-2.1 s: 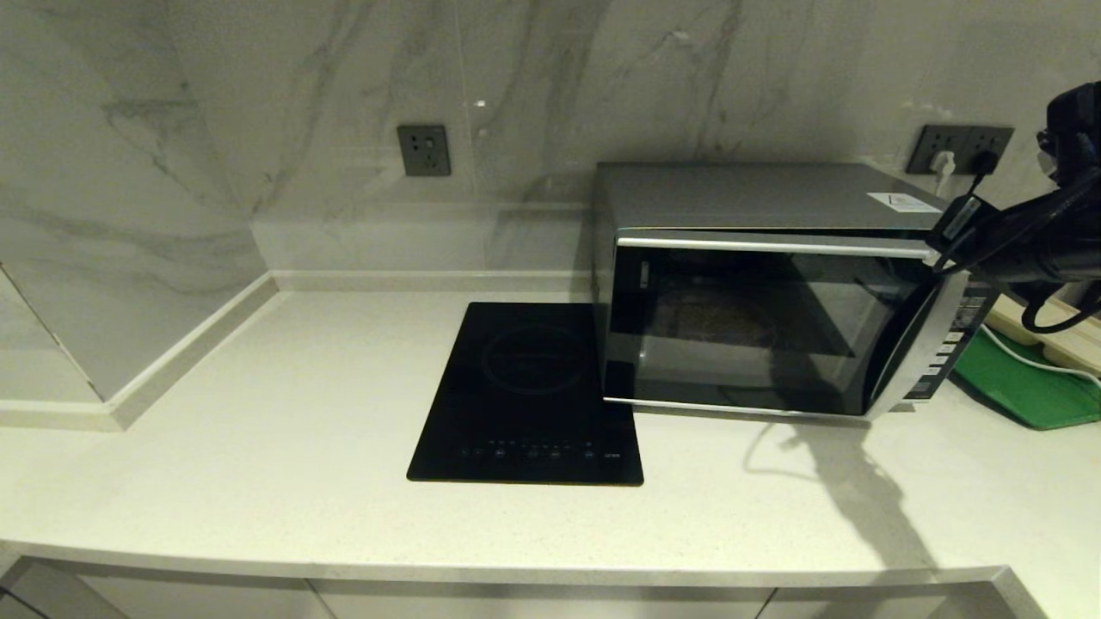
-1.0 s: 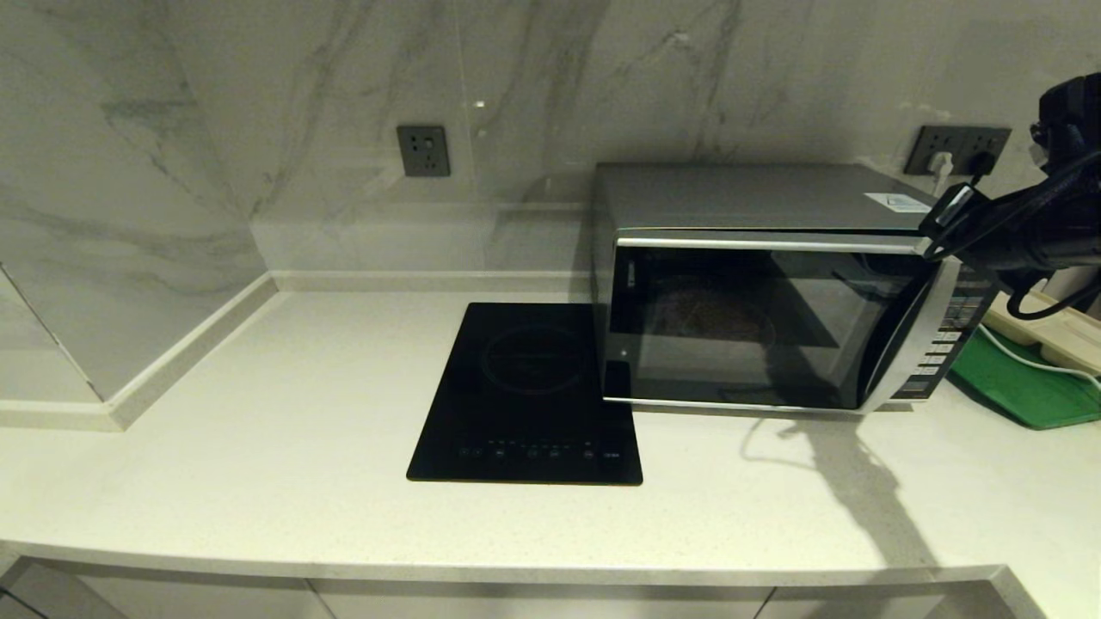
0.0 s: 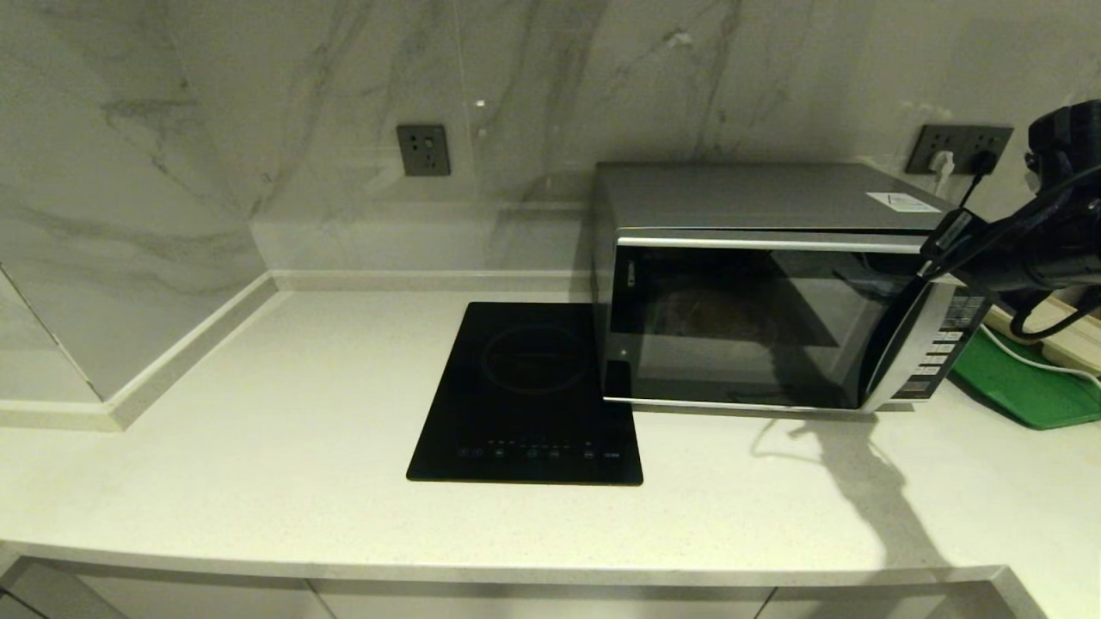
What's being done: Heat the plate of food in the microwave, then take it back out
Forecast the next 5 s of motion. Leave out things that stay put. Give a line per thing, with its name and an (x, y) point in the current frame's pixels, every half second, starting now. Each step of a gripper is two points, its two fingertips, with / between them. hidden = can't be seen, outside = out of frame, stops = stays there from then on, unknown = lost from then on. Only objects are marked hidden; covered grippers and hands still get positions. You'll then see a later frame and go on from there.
robot's right gripper: (924, 272)/(925, 273) (920, 256)/(921, 258) (932, 273)/(934, 274) (1055, 325)/(1057, 327) (1069, 416)/(1070, 418) (1020, 423)/(1021, 425) (978, 409)/(978, 411) (975, 418)/(976, 419) (960, 420)/(961, 422) (946, 410)/(947, 412) (917, 398)/(917, 399)

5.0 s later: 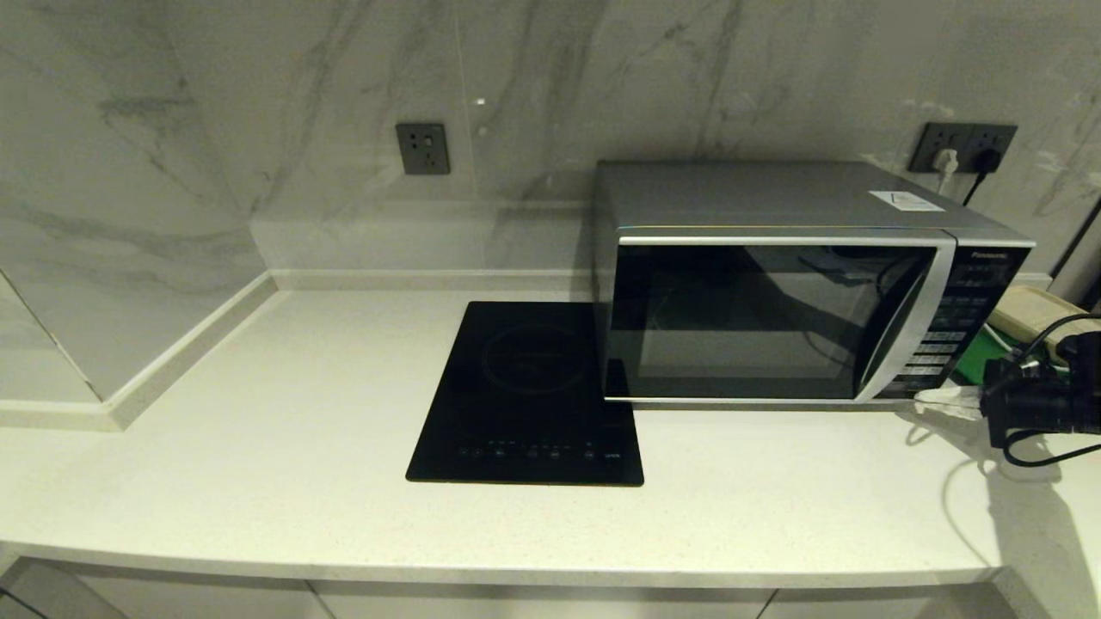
robot's right gripper: (917, 398)/(917, 399) (910, 394)/(910, 396) (911, 391)/(912, 392) (913, 398)/(913, 399) (950, 425)/(950, 426) (1017, 412)/(1017, 413) outside outside outside outside outside

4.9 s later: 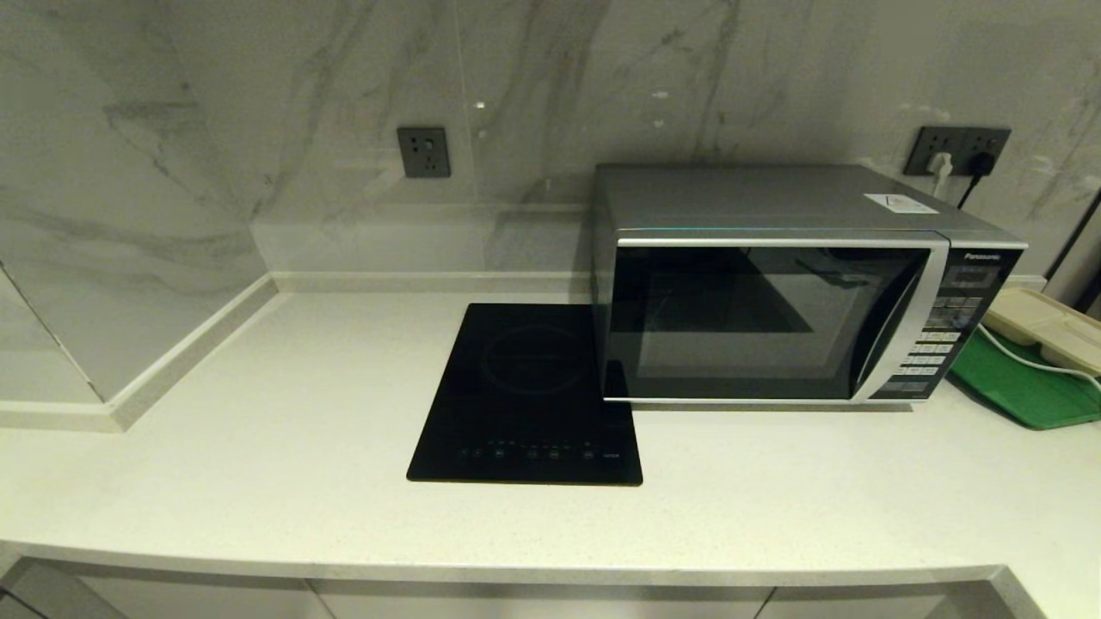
robot's right gripper: outside outside outside outside outside outside outside (986, 286)/(989, 286) (921, 343)/(947, 346) (887, 352)/(963, 362) (872, 359)/(961, 373)

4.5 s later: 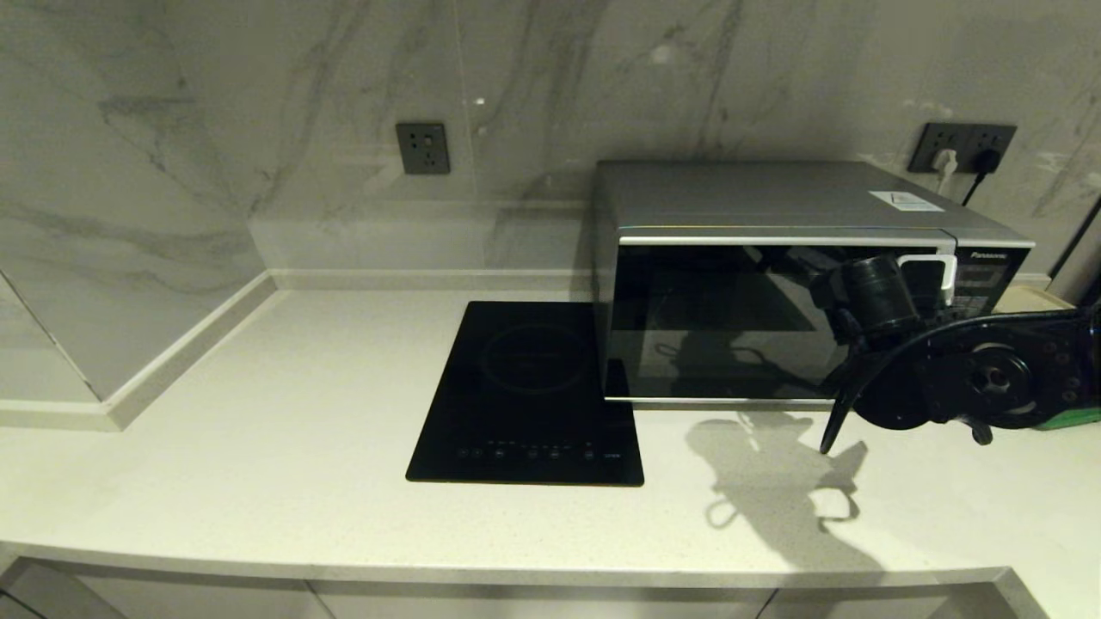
robot's right gripper: (885, 353)/(963, 363) (871, 360)/(960, 374) (863, 350)/(950, 367) (870, 342)/(953, 360) (885, 336)/(967, 356) (894, 337)/(976, 360) (904, 337)/(991, 362) (918, 351)/(1011, 381) (908, 352)/(1004, 381) (853, 365)/(940, 379) (970, 256)/(973, 256)

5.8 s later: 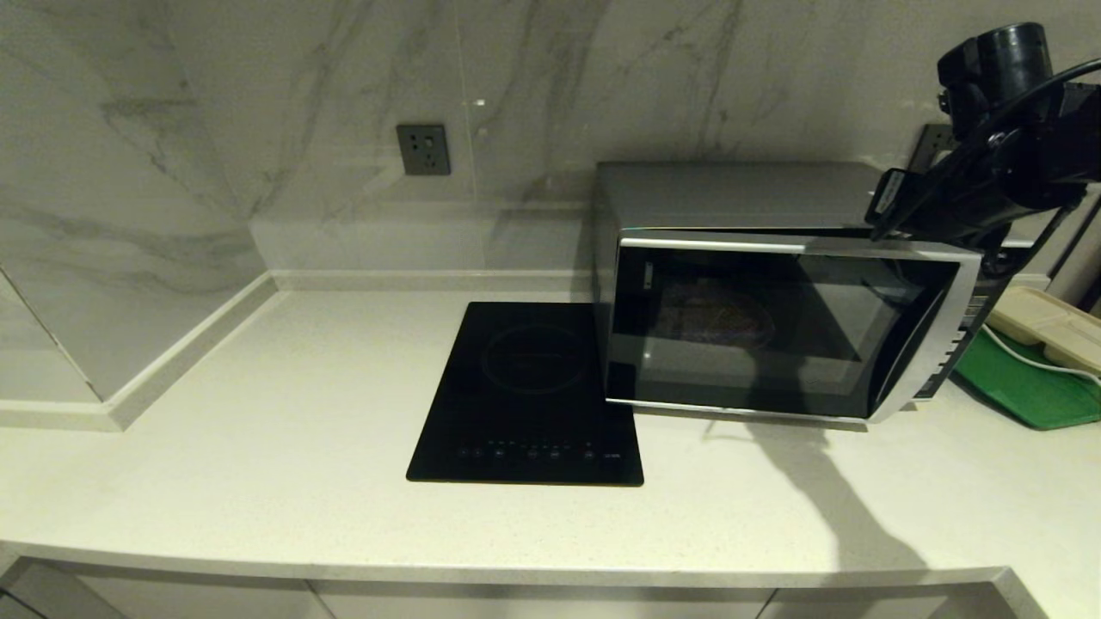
microwave door with dark glass: (776, 327) (777, 329) (779, 358) (781, 401) (782, 443) (719, 454) (654, 459) (647, 459) (668, 462) stops
robot's right gripper: (893, 230)/(895, 231) (874, 244)/(876, 245) (898, 266)/(900, 267) (980, 252)/(982, 254) (973, 321)/(975, 323) (916, 391)/(918, 393) (845, 352)/(847, 354) (796, 352)/(798, 353) (761, 356)/(768, 363) (737, 348)/(772, 381) (729, 342)/(773, 382)

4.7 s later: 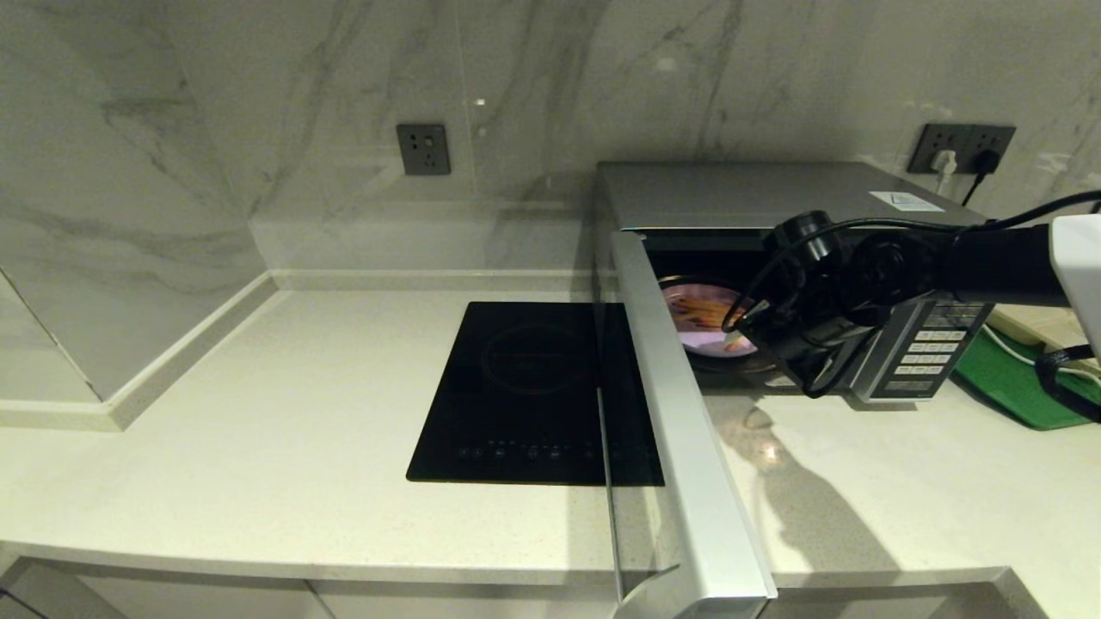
robot's right gripper: (732, 346)/(771, 382) (735, 344)/(780, 384) (734, 349)/(781, 390) (738, 353)/(788, 395) (742, 353)/(795, 397) (738, 351)/(789, 395) (740, 356)/(791, 400) (745, 357)/(798, 401) (740, 357)/(792, 401) (742, 343)/(793, 388) (734, 348)/(783, 393)

